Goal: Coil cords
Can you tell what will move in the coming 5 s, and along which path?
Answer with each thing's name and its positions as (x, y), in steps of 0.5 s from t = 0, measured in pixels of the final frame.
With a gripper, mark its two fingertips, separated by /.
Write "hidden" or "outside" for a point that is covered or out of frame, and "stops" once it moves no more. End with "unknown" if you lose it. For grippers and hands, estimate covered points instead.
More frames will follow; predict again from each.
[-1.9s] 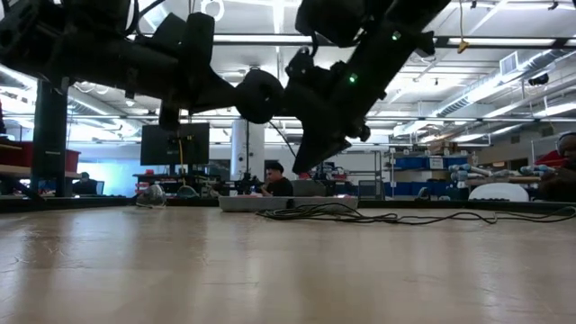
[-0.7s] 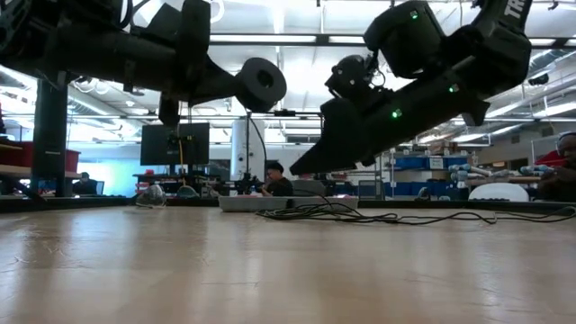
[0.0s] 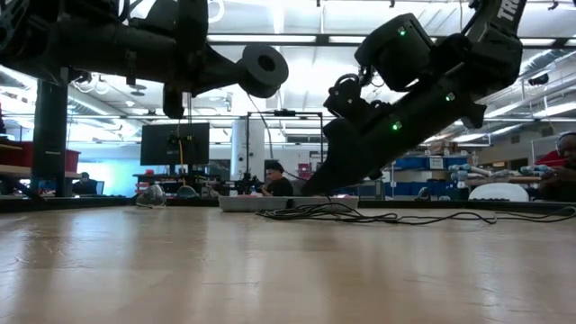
black spool: (263, 70) (263, 85) (258, 88) (253, 88) (240, 81) (227, 87) (226, 89) (226, 88) (228, 86) (234, 99) (239, 111)
robot's left gripper: (247, 74)/(247, 74) (246, 91)/(246, 91) (244, 108)/(244, 108) (241, 106)/(241, 106) (225, 85)/(225, 85) (211, 92)/(211, 92) (211, 93)/(211, 93) (211, 93)/(211, 93) (211, 92)/(211, 92) (215, 85)/(215, 85) (223, 114)/(223, 114)
robot's right gripper: (303, 192)/(305, 192) (330, 154)/(330, 154) (317, 85)/(317, 85) (246, 110)/(246, 110) (274, 156)/(274, 156) (283, 173)/(286, 173) (314, 177)/(317, 180) (282, 168)/(286, 164) (296, 190)/(298, 186) (313, 166)/(314, 166) (318, 118)/(318, 118)

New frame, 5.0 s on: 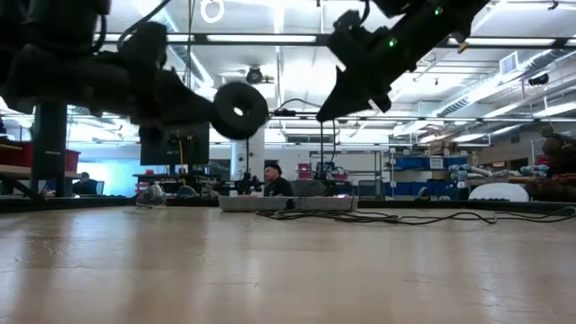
black spool: (239, 111) (252, 105) (265, 99) (257, 98) (250, 98) (242, 97) (243, 89) (244, 81) (245, 82) (246, 117) (267, 122)
robot's left gripper: (223, 114)/(223, 114) (242, 128)/(242, 128) (251, 100)/(251, 100) (224, 109)/(224, 109) (222, 111)/(222, 111) (225, 100)/(225, 100) (227, 86)/(227, 86) (227, 85)/(227, 85) (227, 86)/(227, 86) (229, 119)/(229, 119) (253, 120)/(253, 120)
robot's right gripper: (318, 118)/(318, 118) (268, 102)/(268, 102) (262, 166)/(263, 166) (271, 171)/(274, 171) (297, 154)/(299, 156) (303, 170)/(307, 173) (301, 165)/(305, 164) (295, 175)/(298, 172) (301, 167)/(301, 167) (304, 112)/(304, 112) (286, 77)/(286, 77)

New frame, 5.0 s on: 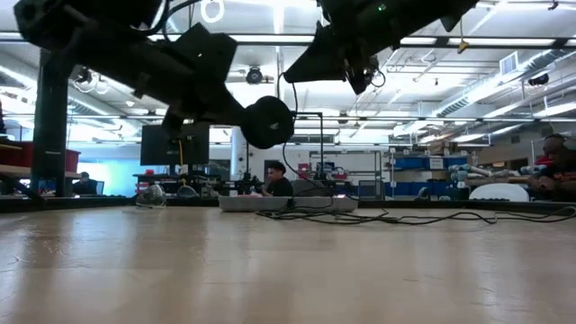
black spool: (267, 122) (283, 108) (273, 117) (239, 121) (242, 107) (242, 105) (244, 108) (247, 124) (251, 140) (255, 149) (259, 144)
thin black cord: (360, 201) (362, 208) (360, 210) (360, 211) (360, 210) (360, 210) (363, 207) (367, 200) (367, 190) (363, 184) (361, 191)
robot's left gripper: (253, 120)/(253, 120) (268, 107)/(268, 107) (258, 115)/(258, 115) (224, 123)/(224, 123) (227, 110)/(227, 110) (227, 107)/(227, 107) (228, 110)/(228, 110) (228, 117)/(228, 117) (235, 140)/(235, 140) (244, 145)/(244, 145) (249, 141)/(249, 141)
robot's right gripper: (286, 77)/(286, 77) (273, 110)/(273, 110) (282, 160)/(283, 161) (307, 166)/(308, 169) (296, 160)/(300, 163) (269, 188)/(277, 190) (307, 186)/(307, 186) (322, 160)/(323, 160) (303, 121)/(303, 121) (286, 94)/(286, 94) (256, 94)/(256, 94)

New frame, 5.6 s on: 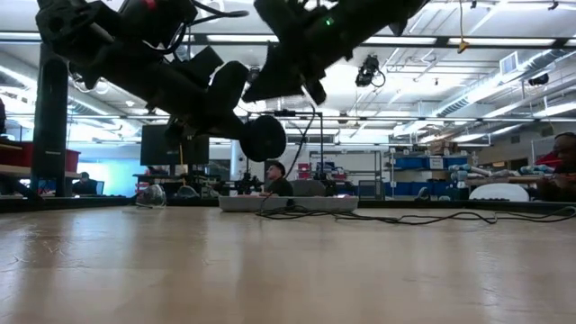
black spool: (263, 139) (269, 118) (253, 124) (251, 125) (254, 113) (259, 87) (261, 78) (261, 79) (260, 112) (261, 133) (262, 129)
thin black cord: (359, 199) (360, 209) (360, 210) (361, 212) (360, 211) (359, 209) (360, 207) (361, 203) (362, 192) (359, 196) (356, 205)
robot's left gripper: (250, 135)/(250, 135) (255, 117)/(255, 117) (236, 125)/(236, 125) (234, 127)/(234, 127) (239, 110)/(239, 110) (242, 91)/(242, 91) (243, 84)/(243, 84) (244, 82)/(244, 82) (241, 113)/(241, 113) (246, 133)/(246, 133) (250, 123)/(250, 123)
robot's right gripper: (245, 100)/(245, 100) (281, 166)/(281, 166) (273, 170)/(273, 170) (283, 176)/(287, 179) (319, 157)/(323, 161) (298, 187)/(303, 188) (292, 177)/(295, 178) (298, 172)/(298, 172) (320, 124)/(320, 124) (274, 99)/(274, 99) (251, 142)/(251, 143)

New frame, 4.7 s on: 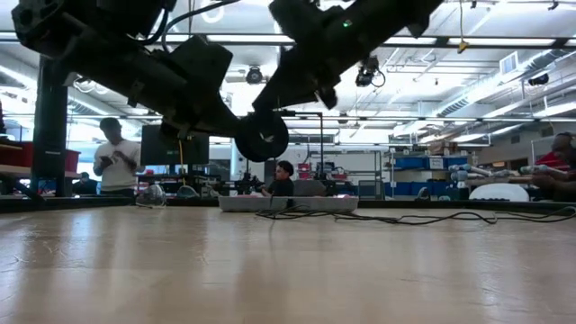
black spool: (261, 137) (260, 122) (249, 102) (251, 86) (252, 77) (254, 73) (253, 68) (253, 67) (254, 65) (255, 84) (265, 121)
robot's left gripper: (247, 132)/(247, 132) (249, 117)/(249, 117) (233, 104)/(233, 104) (235, 90)/(235, 90) (235, 83)/(235, 83) (236, 79)/(236, 79) (236, 75)/(236, 75) (236, 73)/(236, 73) (236, 69)/(236, 69) (238, 85)/(238, 85) (249, 129)/(249, 129)
robot's right gripper: (255, 106)/(255, 106) (256, 157)/(258, 158) (282, 173)/(284, 175) (383, 219)/(384, 219) (378, 143)/(379, 144) (318, 127)/(321, 133) (255, 154)/(261, 157) (248, 153)/(253, 156) (251, 157)/(252, 157) (311, 156)/(312, 156) (302, 106)/(302, 106)

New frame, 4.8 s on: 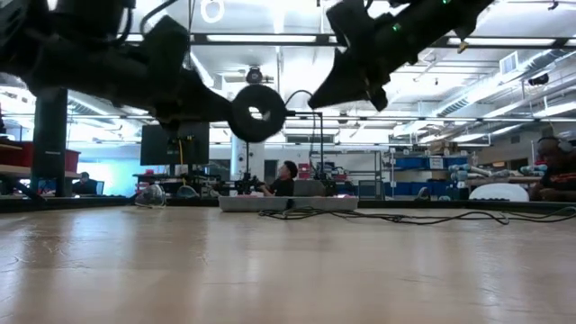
black spool: (256, 113) (278, 132) (301, 113) (275, 107) (261, 82) (262, 77) (262, 77) (266, 72) (271, 70) (272, 85) (273, 107)
robot's left gripper: (241, 114)/(241, 114) (265, 125)/(265, 125) (290, 110)/(290, 110) (254, 114)/(254, 114) (245, 86)/(245, 86) (246, 83)/(246, 83) (246, 85)/(246, 85) (252, 73)/(252, 73) (253, 71)/(253, 71) (256, 87)/(256, 87) (254, 117)/(254, 117)
robot's right gripper: (310, 105)/(310, 105) (289, 99)/(289, 99) (286, 130)/(286, 131) (334, 175)/(334, 175) (287, 163)/(290, 165) (247, 182)/(252, 187) (241, 171)/(247, 179) (241, 174)/(246, 181) (251, 192)/(252, 193) (318, 195)/(318, 195) (330, 110)/(330, 110)

